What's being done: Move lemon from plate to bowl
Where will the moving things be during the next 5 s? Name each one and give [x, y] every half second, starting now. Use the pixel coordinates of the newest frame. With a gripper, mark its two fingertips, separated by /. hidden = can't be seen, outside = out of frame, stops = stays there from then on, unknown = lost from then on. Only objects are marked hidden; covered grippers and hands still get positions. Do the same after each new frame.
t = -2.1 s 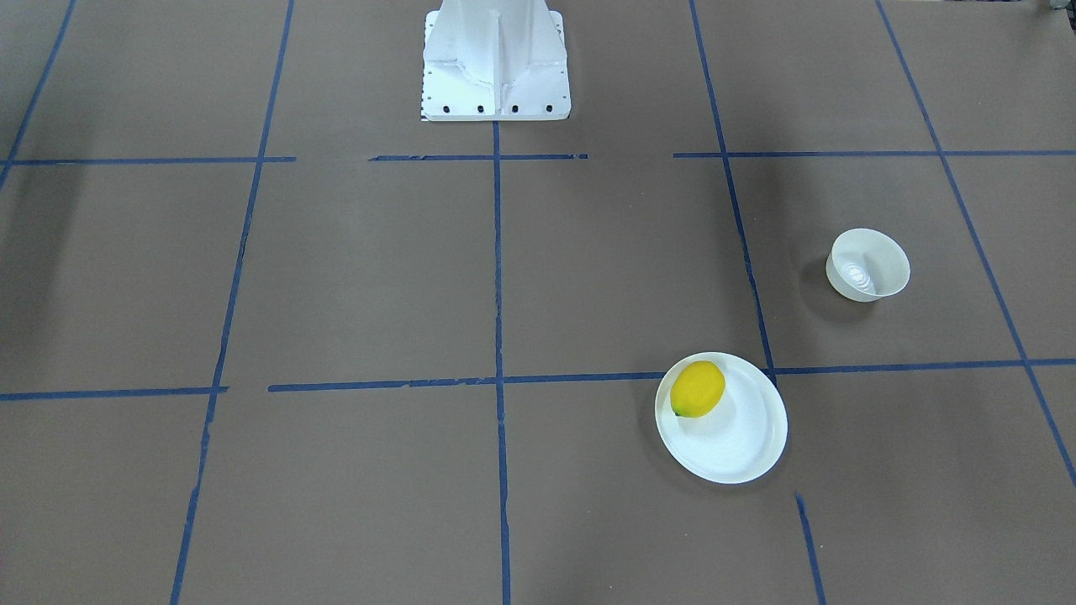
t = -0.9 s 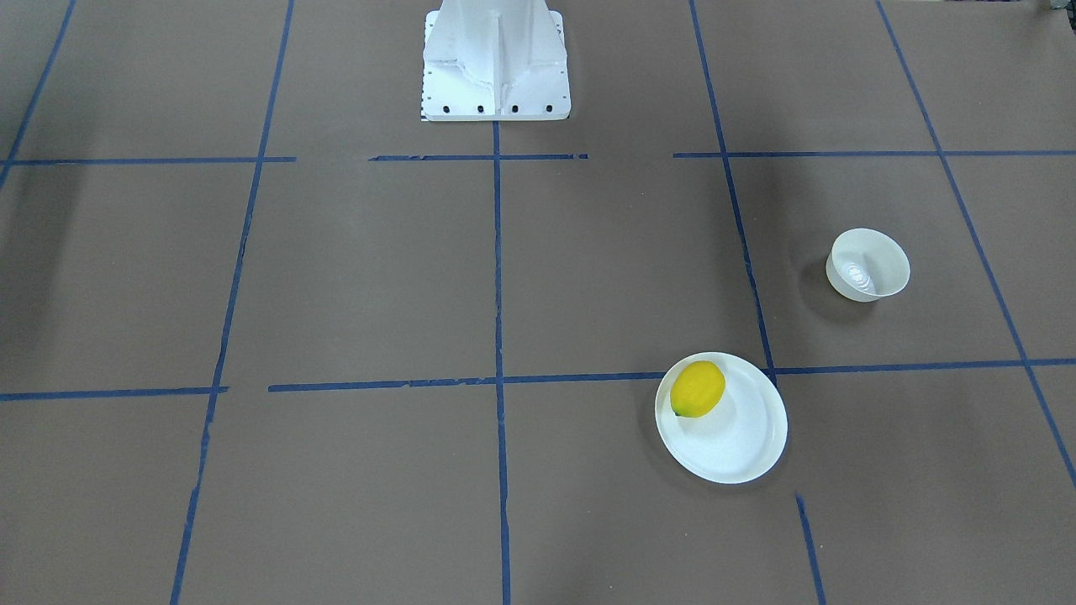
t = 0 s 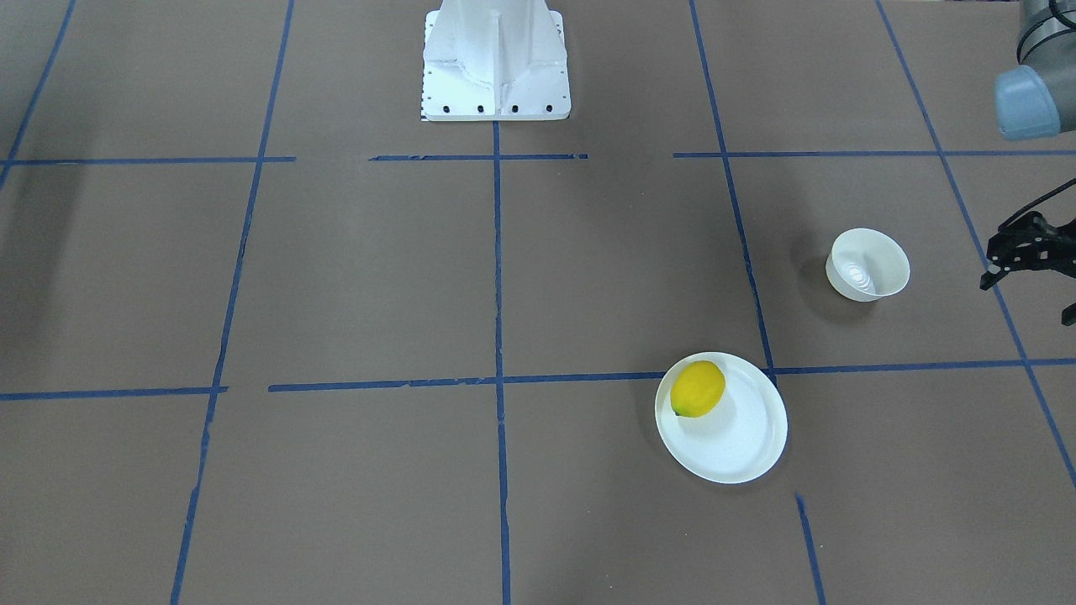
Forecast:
yellow lemon: [698, 388] [698, 388] [698, 388] [698, 388] [698, 388] [695, 389] [716, 395] [757, 404] [799, 413] [853, 333] [881, 283]
robot's left gripper: [1060, 320]/[984, 287] [904, 346]/[834, 313] [785, 360]/[722, 328] [746, 401]/[686, 372] [733, 408]/[675, 381] [719, 400]/[663, 373] [714, 400]/[673, 380] [765, 412]/[720, 397] [810, 400]/[764, 402] [861, 333]/[821, 340] [912, 258]/[872, 261]

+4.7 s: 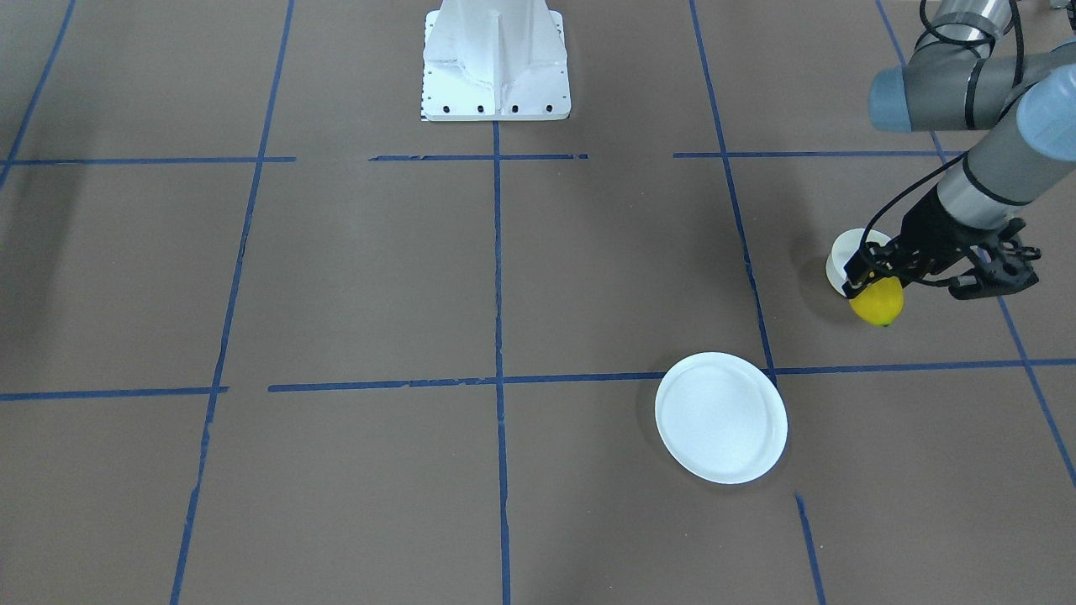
yellow lemon: [876, 299] [885, 271] [890, 252] [884, 257] stops
robot's left gripper: [885, 294]/[845, 298] [918, 250]/[879, 252] [894, 248]/[856, 251] [887, 258]/[849, 261] [896, 255]/[843, 257] [995, 256]/[932, 250] outside outside outside outside outside

